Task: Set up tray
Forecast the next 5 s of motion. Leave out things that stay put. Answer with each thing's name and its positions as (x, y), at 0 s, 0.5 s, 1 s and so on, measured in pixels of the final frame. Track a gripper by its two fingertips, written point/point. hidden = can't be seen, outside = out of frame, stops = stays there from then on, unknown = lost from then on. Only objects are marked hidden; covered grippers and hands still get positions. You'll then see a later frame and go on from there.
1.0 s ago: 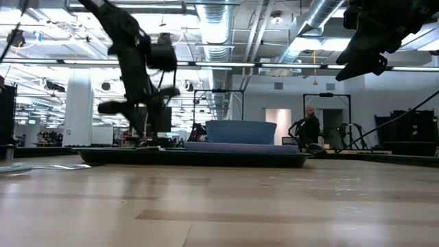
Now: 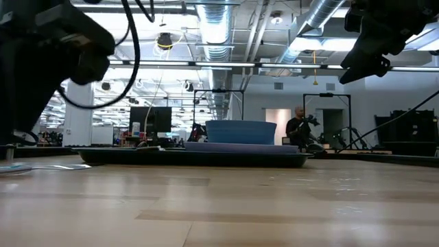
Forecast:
metal fork with white label: (43, 168) (43, 169) (50, 166) (90, 151) (130, 136) (159, 128) (151, 145) (151, 146) stops
robot's left gripper: (2, 134)/(24, 130) outside/(20, 174) outside/(8, 182) (52, 142)/(53, 142) (142, 103)/(142, 103) (164, 134)/(164, 134) (161, 152)/(161, 152) (159, 153)/(165, 151) (168, 134)/(175, 131) (184, 74)/(189, 69) (187, 35)/(191, 28)
robot's right gripper: (343, 68)/(341, 82) (344, 68)/(342, 82) (345, 69)/(343, 83) (347, 70)/(344, 84) (346, 70)/(344, 84) (345, 74)/(344, 86) (345, 73)/(344, 85) (345, 73)/(344, 85) (341, 53)/(336, 70) outside/(342, 26) (358, 45)/(342, 58)

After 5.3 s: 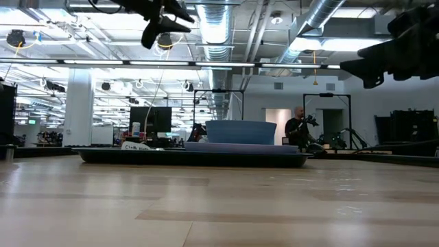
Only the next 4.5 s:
robot's left gripper: (191, 29)/(194, 22) (193, 16)/(194, 6) (125, 41)/(121, 31) (100, 50)/(93, 42) (111, 55)/(105, 49) (113, 58)/(108, 52) stops

